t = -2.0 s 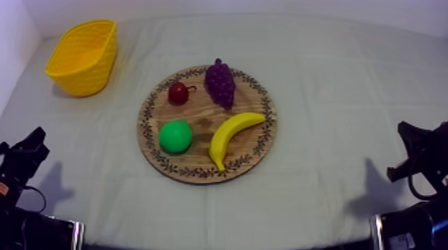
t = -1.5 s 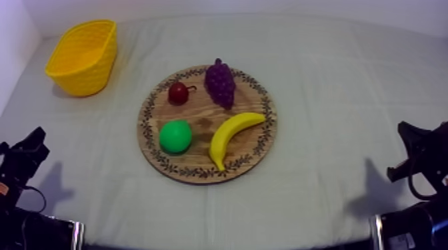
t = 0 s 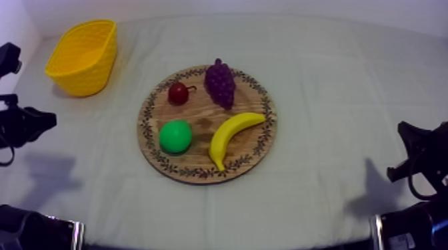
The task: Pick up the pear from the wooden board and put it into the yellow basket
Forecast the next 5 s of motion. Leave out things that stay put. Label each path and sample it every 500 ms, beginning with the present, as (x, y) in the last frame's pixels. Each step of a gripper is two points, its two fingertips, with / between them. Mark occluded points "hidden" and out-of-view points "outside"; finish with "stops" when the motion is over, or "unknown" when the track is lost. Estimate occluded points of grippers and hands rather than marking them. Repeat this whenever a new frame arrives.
robot's left gripper: (53, 126)/(53, 126) (61, 103)/(61, 103) (116, 90)/(116, 90) (156, 101)/(156, 101) (158, 86)/(171, 86) (143, 87)/(182, 85) (136, 93)/(190, 94) (142, 124)/(190, 132) (148, 135)/(193, 143) (158, 140)/(192, 148) (156, 135)/(188, 142)

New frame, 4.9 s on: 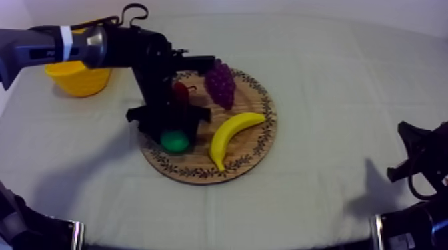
green ball: (175, 136) (172, 98) (153, 43) (117, 30) (81, 17) (73, 21) (66, 24) (77, 44) (88, 61) (90, 60) (91, 58)
robot's left gripper: (158, 139)/(189, 146) (154, 103)/(188, 109) (135, 57)/(172, 57) (108, 48)/(142, 46) (68, 32)/(97, 25) (46, 26)/(71, 18) (56, 37)/(81, 29) (68, 55)/(92, 49) (67, 61)/(95, 52) (64, 61)/(96, 51) (61, 52)/(94, 42)

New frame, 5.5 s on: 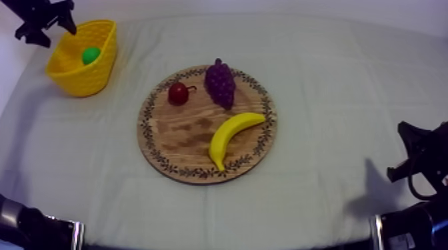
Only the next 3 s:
robot's left gripper: (47, 49)/(76, 39) (29, 55)/(52, 46) (24, 62)/(39, 56) (20, 84)/(31, 81) (30, 112)/(31, 111) (43, 130)/(43, 130) (44, 133)/(44, 133)

